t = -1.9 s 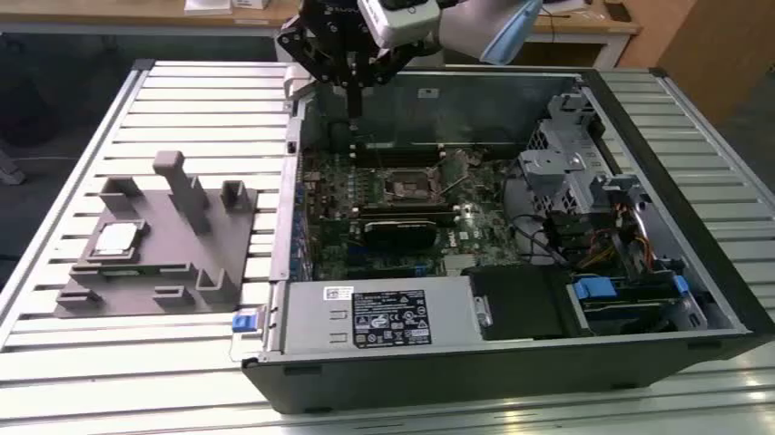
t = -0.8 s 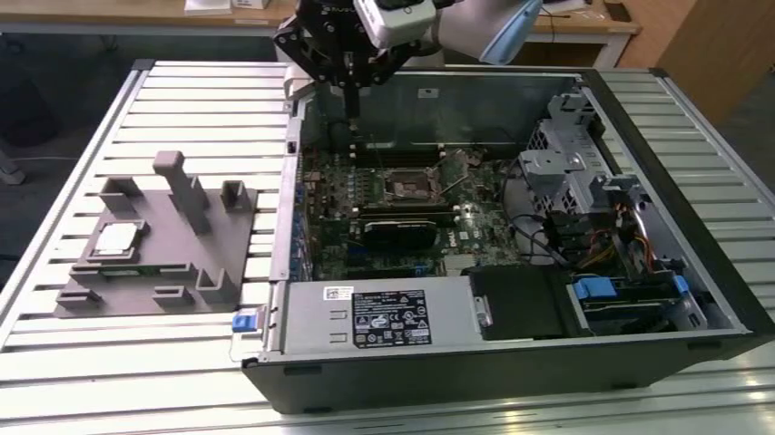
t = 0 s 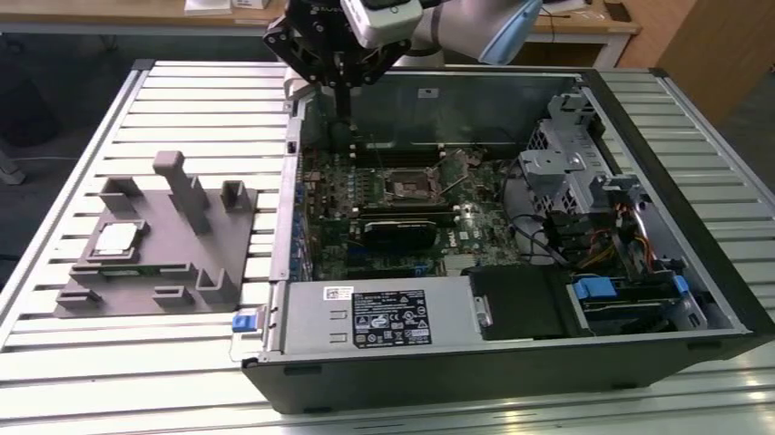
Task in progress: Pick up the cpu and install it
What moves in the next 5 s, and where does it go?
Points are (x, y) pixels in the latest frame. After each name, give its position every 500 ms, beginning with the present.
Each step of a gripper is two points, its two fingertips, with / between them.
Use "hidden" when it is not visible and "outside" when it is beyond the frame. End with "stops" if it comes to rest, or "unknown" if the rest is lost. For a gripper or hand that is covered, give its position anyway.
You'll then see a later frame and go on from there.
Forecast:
gripper: (346, 133)/(345, 133) (342, 133)/(342, 133) (339, 133)/(339, 133) (336, 133)/(336, 133) (334, 133)/(333, 133) (332, 133)/(331, 133) (329, 134)/(329, 134) (327, 134)/(327, 134) (325, 134)/(324, 134) stops

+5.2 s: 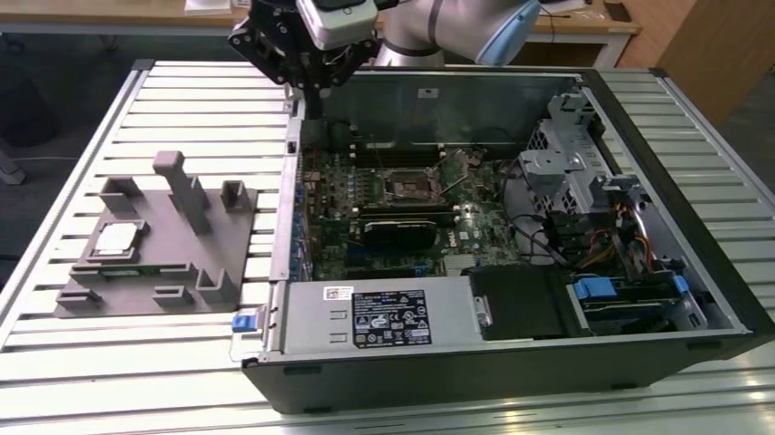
gripper: (319, 134)/(319, 134) (317, 135)/(317, 135) (315, 135)/(314, 135) (312, 135)/(312, 135) (310, 135)/(310, 135) (307, 135)/(307, 135) (305, 136)/(304, 136) (302, 136)/(301, 136) (299, 136)/(298, 136) (295, 136)/(294, 136) (292, 136)/(291, 136)

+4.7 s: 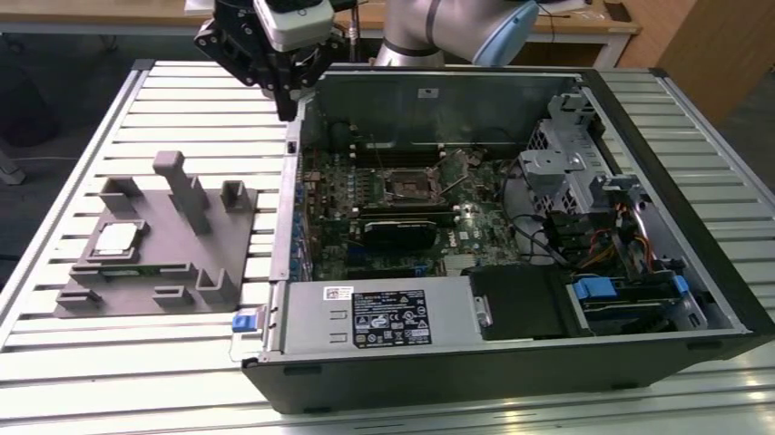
gripper: (294, 136)/(293, 136) (290, 136)/(290, 136) (287, 136)/(287, 136) (284, 137)/(283, 137) (280, 137)/(280, 137) (276, 137)/(276, 137) (271, 137)/(270, 137) (262, 137)/(261, 137) (251, 138)/(251, 138) (237, 139)/(237, 139) (224, 139)/(224, 139)

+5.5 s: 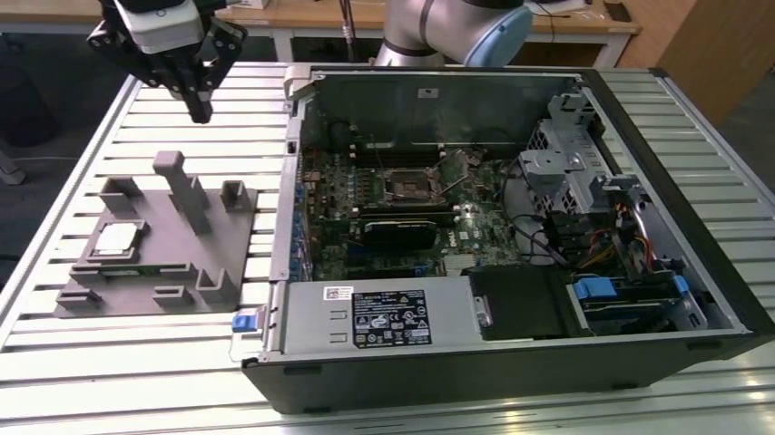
gripper: (214, 140)/(213, 140) (205, 140)/(204, 140) (196, 141)/(195, 141) (187, 141)/(187, 141) (178, 142)/(177, 142) (169, 142)/(169, 142) (161, 143)/(161, 143) (154, 143)/(154, 143) (147, 144)/(146, 144) (139, 144)/(139, 144) (132, 145)/(132, 145)

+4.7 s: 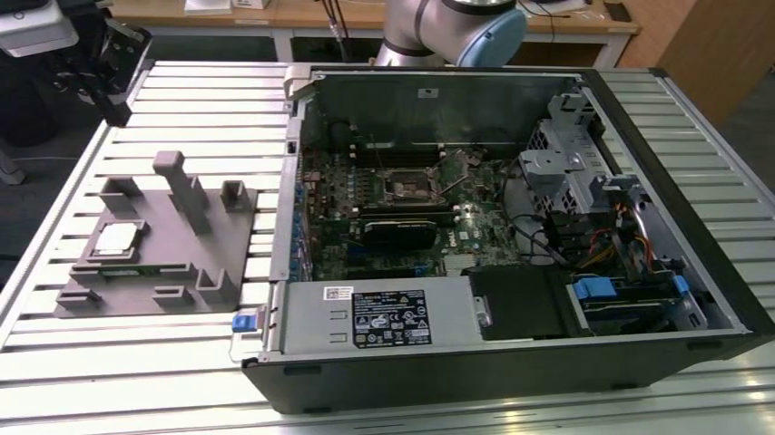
gripper: (137, 144)/(136, 144) (129, 145)/(129, 145) (123, 145)/(122, 145) (115, 146)/(115, 146) (108, 146)/(108, 146) (101, 147)/(101, 147) (94, 147)/(93, 147) (86, 147)/(85, 147) (79, 148)/(78, 148) (72, 148)/(71, 148) (65, 149)/(64, 149)

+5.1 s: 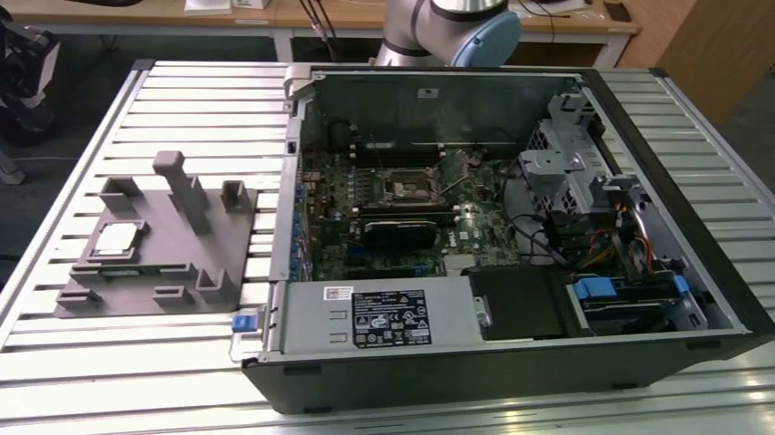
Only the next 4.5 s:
gripper: (63, 149)/(62, 149) (50, 150)/(49, 150) (47, 153)/(46, 153) (53, 156)/(52, 156) (55, 158)/(55, 158) (56, 160)/(55, 160) (57, 162)/(56, 162) (57, 164)/(57, 164) (60, 167)/(60, 167) (63, 170)/(63, 170)

